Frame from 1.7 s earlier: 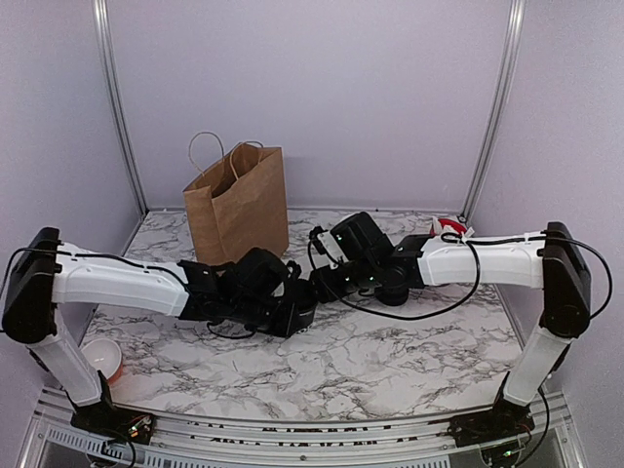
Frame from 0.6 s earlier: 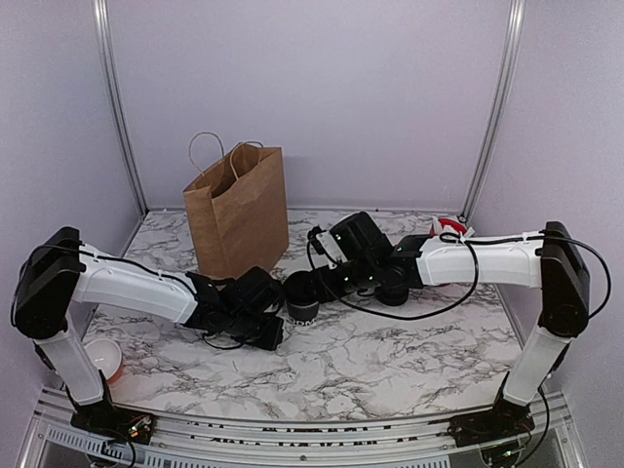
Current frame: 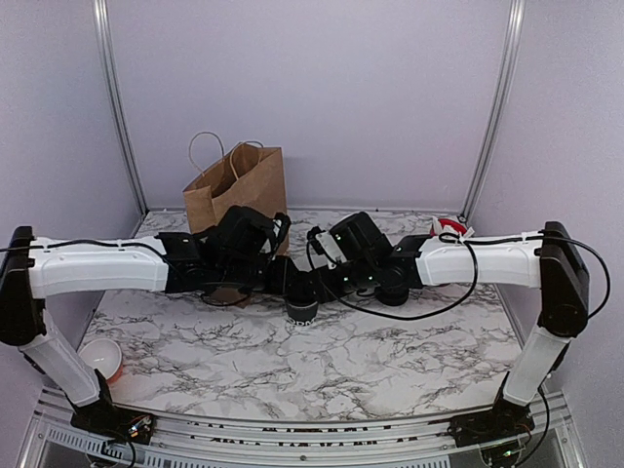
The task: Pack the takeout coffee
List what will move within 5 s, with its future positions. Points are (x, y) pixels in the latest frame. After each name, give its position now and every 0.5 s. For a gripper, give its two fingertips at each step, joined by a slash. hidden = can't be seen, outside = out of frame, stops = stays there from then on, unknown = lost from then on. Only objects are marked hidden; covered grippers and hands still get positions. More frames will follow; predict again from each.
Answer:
black lidded coffee cup: (301, 298) (300, 297) (301, 298) (302, 299) (302, 299) (331, 299) (397, 304) (426, 306) stops
robot's left gripper: (293, 280)/(301, 280) (284, 291)/(293, 292) (276, 275)/(286, 276) (258, 266)/(281, 266) (248, 271)/(279, 270) (244, 267)/(277, 265) (243, 250)/(276, 246) (240, 240)/(273, 235) (211, 174)/(243, 160) (162, 152)/(191, 136) (186, 179)/(208, 171)
robot's right gripper: (305, 290)/(322, 283) (303, 290)/(320, 283) (294, 283)/(328, 269) (288, 285)/(321, 270) (289, 291)/(315, 277) (310, 289)/(338, 276) (393, 292)/(422, 286) (414, 293)/(451, 291) (422, 264)/(460, 266) (402, 223)/(441, 227) (402, 223)/(438, 223)

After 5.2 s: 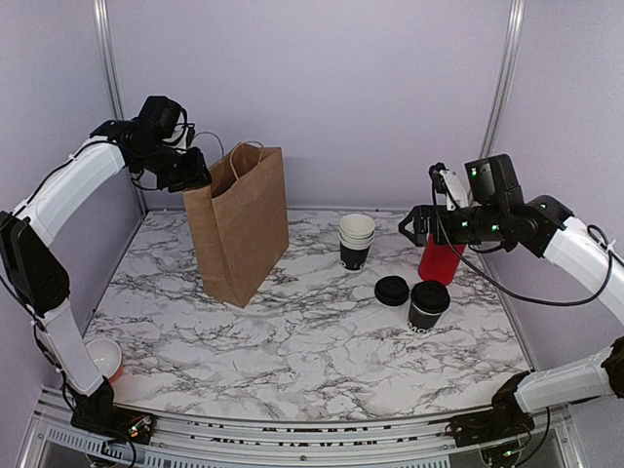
black lidded coffee cup: (427, 306) (427, 306) (427, 306) (427, 306) (427, 307) (427, 308) (426, 309) (423, 295) (404, 206) (386, 163) (346, 201)
brown paper bag: (240, 223) (226, 217) (233, 247) (244, 244) (252, 243) (257, 246) (259, 248) (263, 254) (279, 271) (303, 279) (307, 277)
robot's left gripper: (195, 186)/(210, 181) (197, 177)/(197, 177) (193, 211)/(193, 211) (198, 211)/(198, 211) (205, 213)/(205, 213) (209, 215)/(209, 215) (211, 216)/(211, 216) (217, 219)/(217, 219) (235, 234)/(235, 234) (263, 238)/(263, 238) (268, 230)/(268, 230)
robot's right gripper: (401, 227)/(435, 227) (397, 262)/(436, 257) (408, 289)/(449, 286) (418, 295)/(455, 294) (417, 297)/(448, 294) (417, 296)/(444, 294) (414, 297)/(444, 296) (415, 282)/(442, 282) (401, 186)/(429, 189) (389, 138)/(415, 142) (349, 189)/(372, 187)

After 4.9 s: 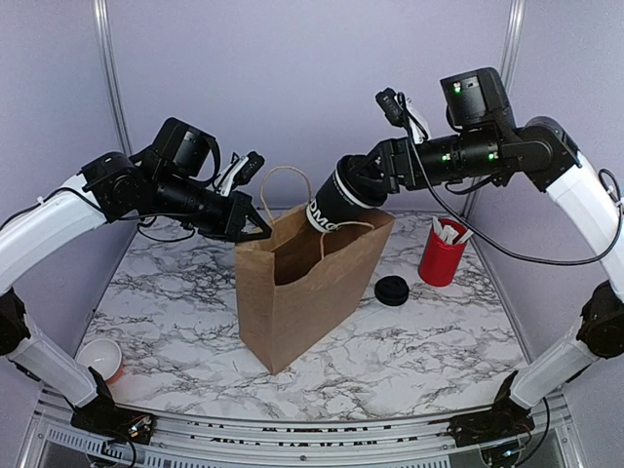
black lidded coffee cup: (345, 195) (353, 241) (358, 239) (359, 246) hidden hidden hidden hidden hidden hidden hidden
brown paper bag: (307, 281) (305, 252) (347, 261) (357, 253) (366, 260) (370, 271) (369, 271) (367, 271) (365, 271) (360, 274) (348, 278)
robot's left gripper: (269, 234)/(269, 234) (276, 224)/(276, 224) (321, 221)/(321, 221) (324, 224)/(324, 224) (332, 237)/(332, 237) (319, 251)/(324, 245) (286, 228)/(298, 220) (247, 228)/(276, 221) (281, 213)/(314, 212) (304, 203)/(304, 203) (289, 201)/(289, 201)
robot's right gripper: (351, 176)/(375, 174) (351, 223)/(376, 219) (343, 226)/(371, 221) (346, 228)/(375, 224) (347, 265)/(375, 257) (346, 285)/(373, 277) (348, 301)/(374, 292) (347, 300)/(372, 290) (343, 303)/(368, 291) (339, 309)/(362, 295) (326, 313)/(349, 299)

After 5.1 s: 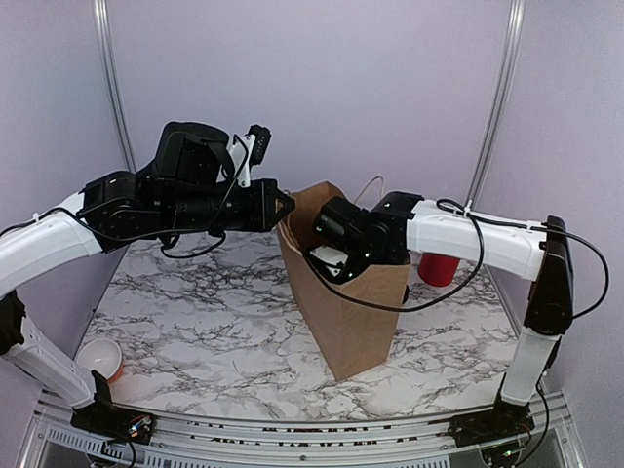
robot's right gripper: (323, 318)/(346, 302) (323, 321)/(345, 305) (322, 321)/(345, 305) (322, 321)/(345, 305) (322, 320)/(345, 305) (320, 320)/(343, 305) (318, 319)/(342, 304) (313, 320)/(343, 302) (314, 322)/(348, 301) (315, 317)/(350, 297) (311, 305)/(348, 286)

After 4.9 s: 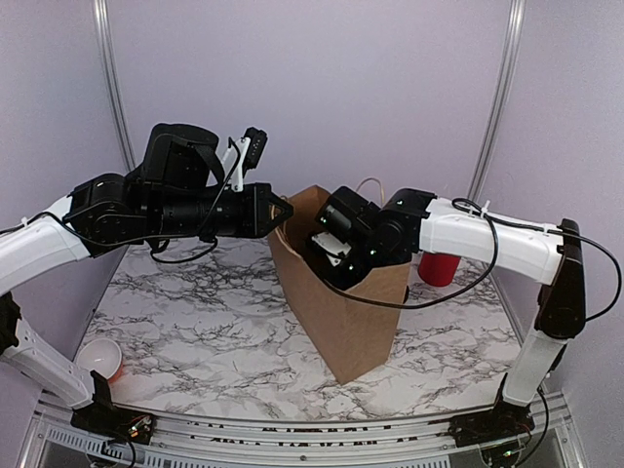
brown paper bag: (339, 282) (335, 283) (336, 281) (329, 280) (320, 280) (309, 283) (296, 283) (289, 283) (282, 282) stops
robot's left gripper: (291, 212)/(291, 212) (290, 211)/(290, 211) (287, 208)/(287, 208) (284, 204)/(284, 204) (272, 194)/(272, 194) (257, 196)/(257, 196) (251, 195)/(251, 195) (243, 197)/(243, 197) (239, 198)/(245, 197) (216, 191)/(238, 186) (188, 188)/(227, 177)
robot's right gripper: (311, 307)/(348, 289) (309, 295)/(347, 276) (301, 276)/(341, 259) (290, 252)/(330, 238) (284, 225)/(325, 214) (268, 187)/(305, 184) (251, 186)/(276, 186) (250, 172)/(262, 172) (268, 160)/(276, 157) (324, 145)/(343, 145) (363, 166)/(397, 169)

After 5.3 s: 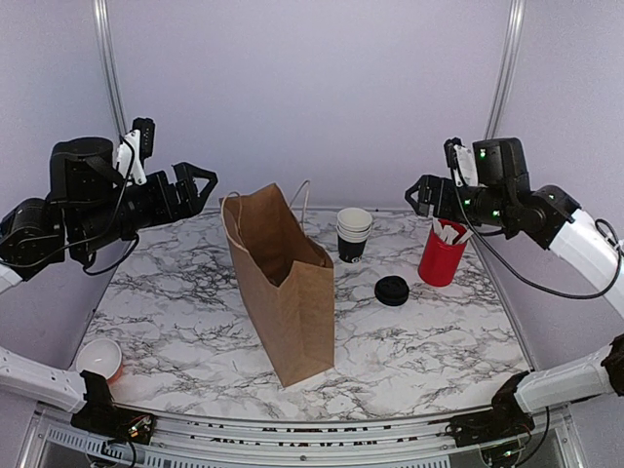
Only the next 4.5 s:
white wrapped straw: (450, 252) (450, 252) (450, 251) (449, 251) (449, 251) (449, 252) (449, 251) (449, 246) (466, 205) (465, 150)
robot's left gripper: (175, 190)/(215, 177) (160, 189)/(198, 175) (161, 190)/(199, 175) (159, 192)/(196, 177) (160, 194)/(198, 178) (163, 195)/(200, 180) (163, 194)/(200, 180) (164, 195)/(201, 180) (166, 196)/(204, 182) (168, 197)/(206, 183)
robot's right gripper: (407, 194)/(442, 202) (464, 218)/(486, 227) (460, 231)/(475, 236) (464, 227)/(476, 231) (471, 213)/(485, 218) (465, 227)/(478, 230) (471, 229)/(472, 229) (472, 218)/(472, 218) (486, 179)/(487, 179) (495, 140)/(495, 140)

